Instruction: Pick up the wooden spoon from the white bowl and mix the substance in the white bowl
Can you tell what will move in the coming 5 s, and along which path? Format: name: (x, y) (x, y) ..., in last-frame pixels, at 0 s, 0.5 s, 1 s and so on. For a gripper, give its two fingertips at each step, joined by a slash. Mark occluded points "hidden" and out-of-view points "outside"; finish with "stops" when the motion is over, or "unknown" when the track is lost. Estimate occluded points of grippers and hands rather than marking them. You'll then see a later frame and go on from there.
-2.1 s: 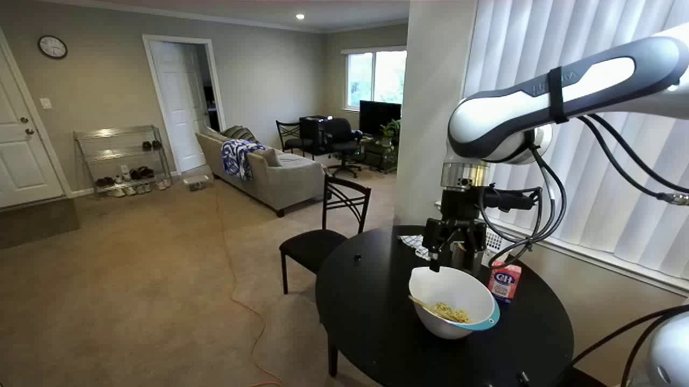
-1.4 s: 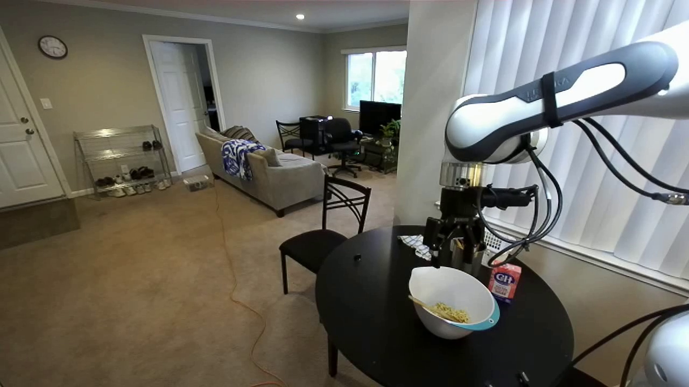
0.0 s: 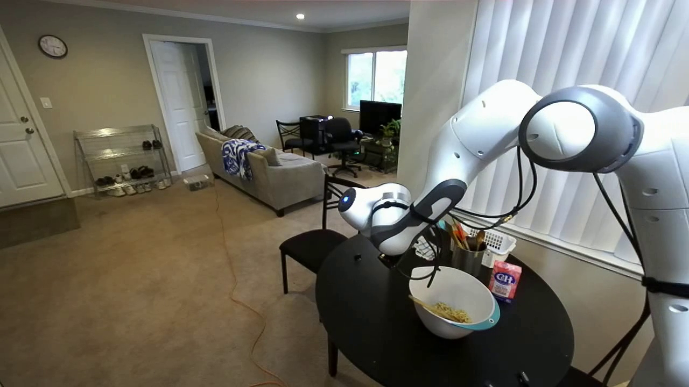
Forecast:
gripper: (415, 242)/(401, 264) (415, 242)/(400, 264) (424, 256)/(409, 277) (426, 280)/(410, 299) (418, 279)/(400, 296) (422, 280)/(405, 298) (424, 286)/(409, 305) (427, 278)/(412, 297) (429, 282)/(415, 302) (428, 283)/(414, 303) (421, 290)/(409, 312)

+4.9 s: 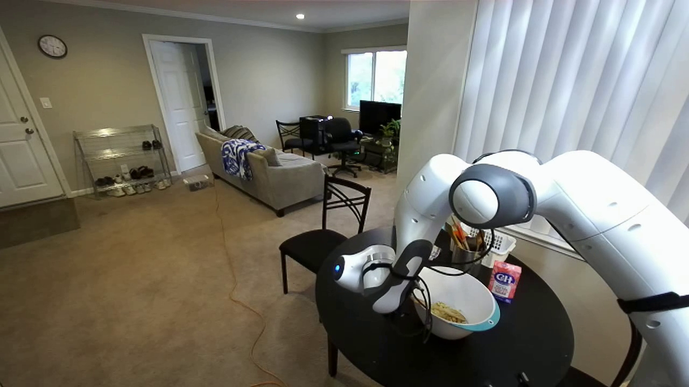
gripper: (421, 289)/(409, 311) (422, 292)/(410, 313) (425, 289)/(411, 309) (424, 289)/(415, 302) (420, 294)/(418, 297) (419, 293)/(415, 299) (420, 288)/(408, 302) (421, 285)/(407, 304) (427, 290)/(414, 306) (425, 294)/(419, 302) (422, 294)/(420, 297)

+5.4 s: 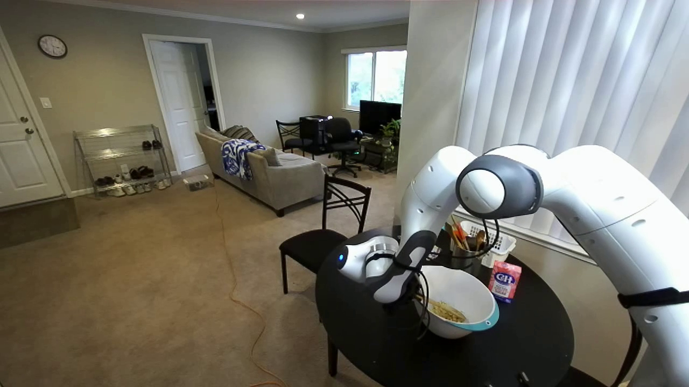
wooden spoon: (437, 306) (449, 298) (449, 299) (449, 299) (449, 300) (435, 298) (431, 295) (432, 295) (438, 299) (445, 305) (451, 309)
white bowl with teal handle: (452, 302) (452, 302) (452, 302) (452, 302) (452, 302) (451, 303) (454, 305) (455, 305) (459, 305) (463, 304) (466, 303)
gripper: (422, 294)/(420, 297) (433, 282)/(430, 284) (440, 274)/(437, 275) (449, 277)/(446, 277) (451, 277)/(448, 277) (435, 277)/(432, 277) (433, 276)/(430, 276) (432, 274)/(429, 273) (440, 282)/(436, 281) (452, 305)/(449, 305) (449, 303)/(445, 304)

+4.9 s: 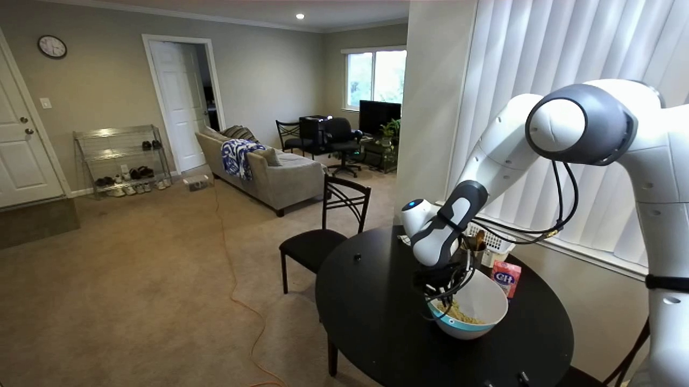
wooden spoon: (452, 310) (445, 306) (437, 302) (444, 303) (451, 304) (450, 304) (434, 303) (428, 301) (430, 301) (438, 305) (432, 311)
white bowl with teal handle: (466, 303) (465, 305) (463, 306) (463, 306) (463, 306) (463, 306) (462, 305) (455, 305) (448, 306) stops
yellow pasta: (459, 314) (455, 314) (452, 314) (456, 315) (459, 316) (461, 317) (459, 318) (451, 315) (446, 313) stops
gripper: (450, 304)/(446, 305) (432, 294)/(429, 294) (432, 292)/(429, 291) (432, 290)/(428, 290) (436, 287)/(433, 286) (447, 295)/(444, 294) (421, 295)/(418, 294) (412, 289)/(410, 287) (414, 292)/(411, 290) (425, 298)/(422, 296) (420, 303)/(417, 302)

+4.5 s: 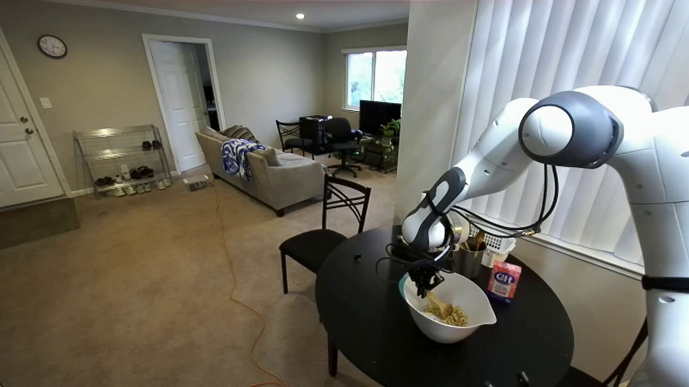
wooden spoon: (438, 304) (434, 311) (415, 303) (416, 302) (423, 308) (431, 315) (415, 306) (416, 304) (429, 306) (419, 309) (406, 303)
white bowl with teal handle: (447, 306) (446, 305) (442, 306) (438, 306) (439, 307) (442, 308) (438, 309) (433, 309) (432, 306) stops
yellow pasta: (448, 316) (445, 317) (435, 316) (433, 315) (435, 318) (437, 322) (431, 320) (426, 317) (428, 316) (425, 316) (422, 314)
gripper: (424, 297)/(421, 295) (421, 304)/(418, 303) (404, 293)/(401, 292) (405, 294)/(403, 292) (417, 296)/(414, 295) (423, 306)/(420, 305) (401, 296)/(399, 294) (406, 298)/(403, 296) (419, 300)/(416, 300) (412, 300)/(408, 300) (398, 291)/(394, 290)

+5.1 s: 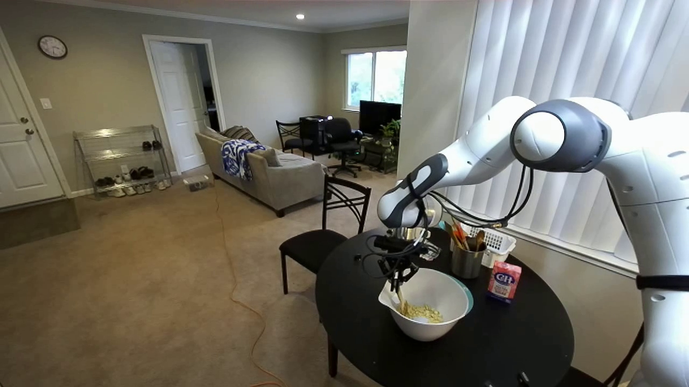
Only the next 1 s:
wooden spoon: (403, 301) (415, 300) (420, 308)
gripper: (397, 291)/(394, 290) (407, 292)/(404, 292) (420, 303)/(414, 302)

